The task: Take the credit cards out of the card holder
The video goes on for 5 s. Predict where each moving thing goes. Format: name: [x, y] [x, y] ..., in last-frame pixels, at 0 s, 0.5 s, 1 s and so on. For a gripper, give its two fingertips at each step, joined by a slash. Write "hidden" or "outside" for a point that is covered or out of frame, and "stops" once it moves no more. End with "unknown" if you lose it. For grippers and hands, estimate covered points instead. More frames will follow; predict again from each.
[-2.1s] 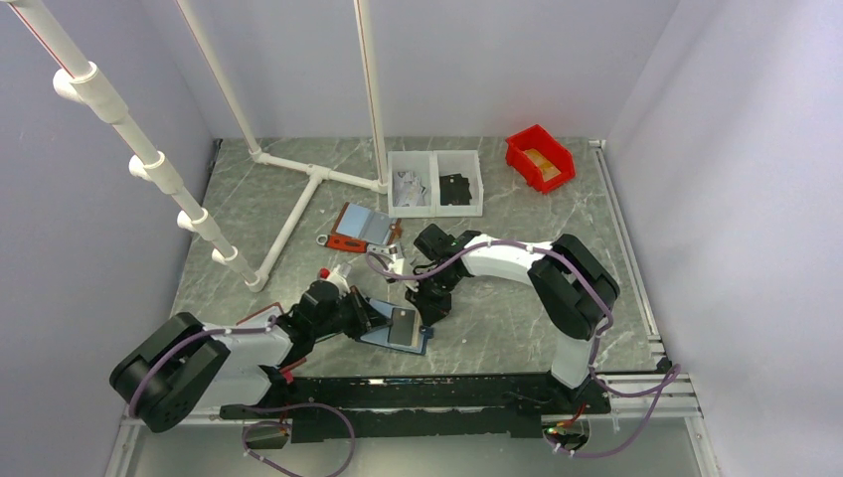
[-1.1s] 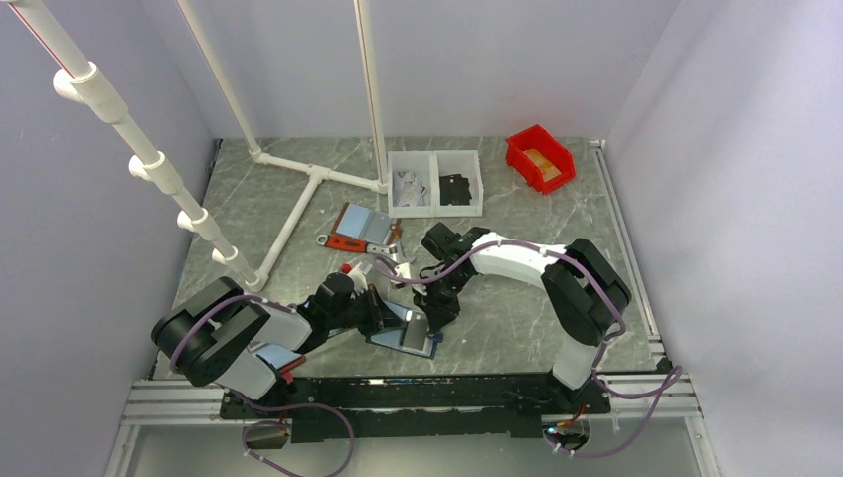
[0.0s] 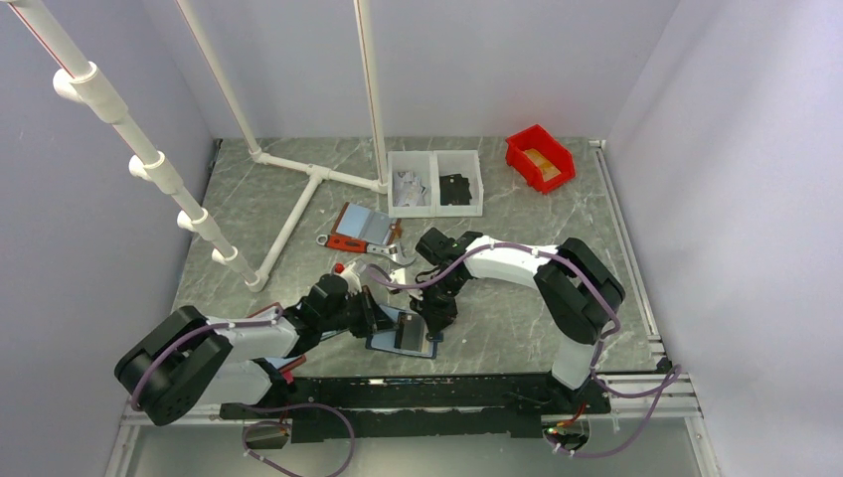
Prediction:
black credit card: [410, 332] [409, 332] [407, 331] [403, 330] [391, 329] [389, 321] [400, 307] [414, 296] [426, 294] [429, 290] [431, 288]
robot's left gripper: [397, 326]/[397, 326] [392, 328]/[402, 324] [399, 329]/[404, 326] [398, 323]/[398, 323] [383, 325]/[383, 325] [382, 318]/[382, 318] [395, 301]/[395, 301] [407, 293]/[407, 293] [421, 291]/[421, 291] [423, 287]/[423, 287] [424, 285]/[424, 285]
robot's right gripper: [431, 335]/[431, 332] [432, 336]/[432, 333] [432, 336]/[432, 333] [433, 336]/[433, 333] [432, 336]/[432, 333] [436, 328]/[435, 322] [443, 302]/[442, 290] [438, 295]/[437, 282] stops

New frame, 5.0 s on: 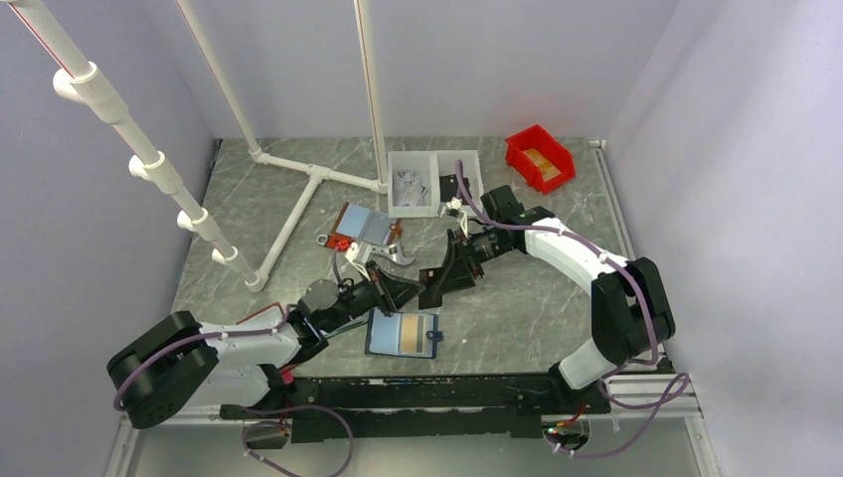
black credit card: [431, 287] [431, 299] [432, 307] [440, 297] [467, 254] [479, 202] [457, 188] stops
robot's left gripper: [424, 285]/[424, 285] [428, 295]/[428, 295] [428, 303]/[428, 303] [414, 298]/[429, 310] [382, 255]/[410, 268] [350, 271]/[381, 288] [335, 268]/[368, 286] stops
robot's right gripper: [436, 292]/[434, 285] [440, 297]/[438, 286] [441, 303]/[439, 296] [444, 299]/[444, 299] [479, 257]/[479, 257] [491, 199]/[491, 199] [469, 177]/[469, 177] [461, 178]/[461, 178] [459, 176]/[459, 176] [459, 199]/[459, 196] [459, 184]/[465, 174]

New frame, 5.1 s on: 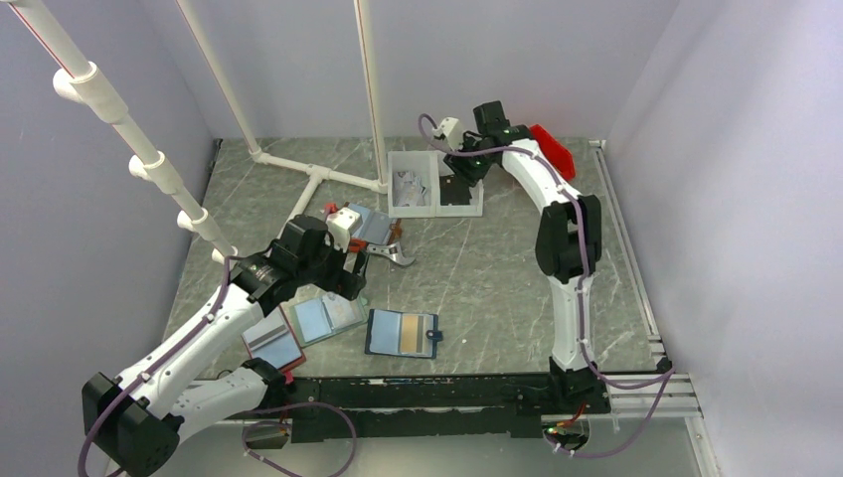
robot's left gripper: [330, 265]/[364, 282] [334, 266]/[367, 279] [357, 288]/[385, 289] [376, 302]/[403, 299] [392, 310]/[423, 314] [396, 313]/[427, 318] [397, 315]/[426, 318] [400, 317]/[429, 320] [398, 320]/[427, 323] stops
robot's right gripper: [460, 183]/[466, 172] [465, 220]/[471, 205] [475, 265]/[481, 239] [476, 279]/[482, 252] [476, 278]/[481, 251] [475, 279]/[480, 252] [474, 280]/[480, 253] [474, 280]/[479, 253] [474, 280]/[479, 253] [474, 280]/[479, 254] [471, 277]/[475, 259]

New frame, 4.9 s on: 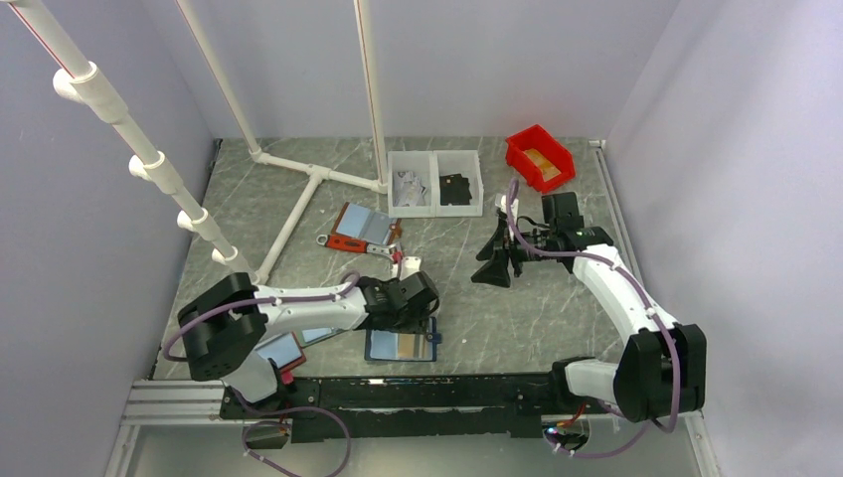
blue card holder: [400, 339] [402, 337] [402, 329] [406, 321] stops
orange credit card: [408, 339] [411, 337] [412, 329] [415, 321] stops
robot's left gripper: [401, 324]/[424, 325] [404, 322]/[424, 320] [402, 313]/[420, 308] [406, 305]/[421, 298] [404, 306]/[419, 299] [406, 305]/[420, 298] [409, 306]/[423, 298] [407, 306]/[424, 297] [395, 309]/[412, 301] [396, 319]/[414, 313] [397, 318]/[411, 313]
robot's right gripper: [472, 278]/[476, 258] [455, 284]/[456, 279] [443, 302]/[444, 299] [441, 306]/[442, 303] [437, 311]/[438, 308] [434, 316]/[434, 312] [428, 316]/[429, 314] [423, 316]/[424, 314] [417, 318]/[418, 317] stops

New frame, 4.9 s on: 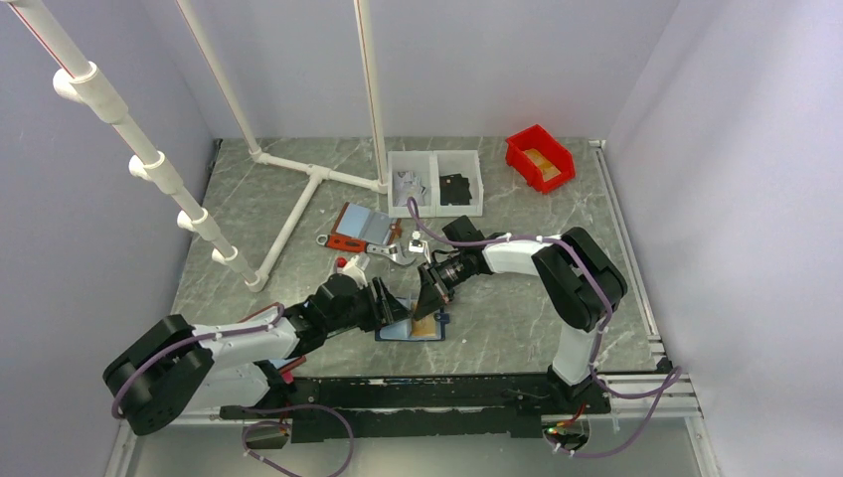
blue card holder: [410, 319] [410, 319] [410, 319] [410, 319] [407, 318] [401, 317] [408, 300] [425, 284] [431, 279] stops
orange credit card: [421, 319] [421, 319] [421, 319] [419, 319] [415, 318] [412, 317] [413, 301] [429, 289] [434, 283] stops
robot's left gripper: [397, 318]/[411, 313] [395, 317]/[407, 312] [397, 317]/[413, 312] [394, 320]/[406, 316] [394, 317]/[401, 315] [393, 317]/[393, 317] [400, 302]/[400, 302] [421, 291]/[421, 291] [425, 287]/[425, 287] stops
robot's right gripper: [414, 318]/[414, 318] [413, 317]/[414, 317] [409, 316]/[409, 316] [408, 314]/[409, 314] [411, 312]/[411, 311] [416, 309]/[416, 308] [451, 281]/[450, 273] [452, 292]/[448, 279] stops

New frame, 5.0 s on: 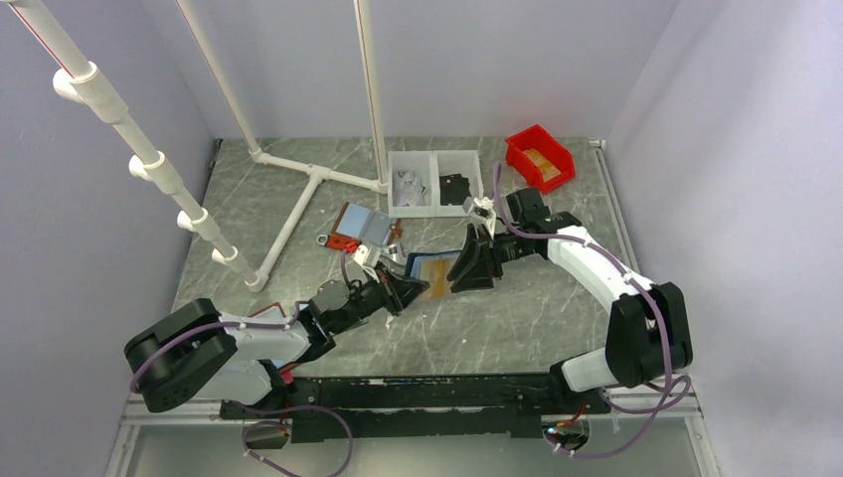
blue card holder: [433, 274] [433, 274] [433, 274] [432, 273] [433, 273] [435, 275] [433, 277] [422, 278] [406, 279] [403, 309] [402, 319]
orange credit card: [437, 278] [439, 278] [440, 278] [440, 277] [440, 277] [439, 279] [439, 281] [440, 282] [442, 282] [453, 272] [497, 231]
robot's left gripper: [428, 283]/[428, 283] [428, 282]/[428, 282] [430, 284]/[430, 284] [431, 284]/[431, 284] [431, 283]/[431, 283] [426, 280]/[429, 282] [424, 282]/[424, 282] [420, 284]/[420, 284] [410, 286]/[410, 286] [400, 299]/[400, 299] [395, 314]/[395, 314]
robot's right gripper: [451, 288]/[447, 278] [446, 280]/[445, 274] [445, 281]/[444, 275] [444, 280]/[443, 275] [441, 279]/[440, 278] [441, 279]/[441, 279] [444, 281]/[444, 281] [445, 282]/[445, 282] [450, 281]/[450, 281] [459, 273]/[459, 273] [505, 232]/[505, 232]

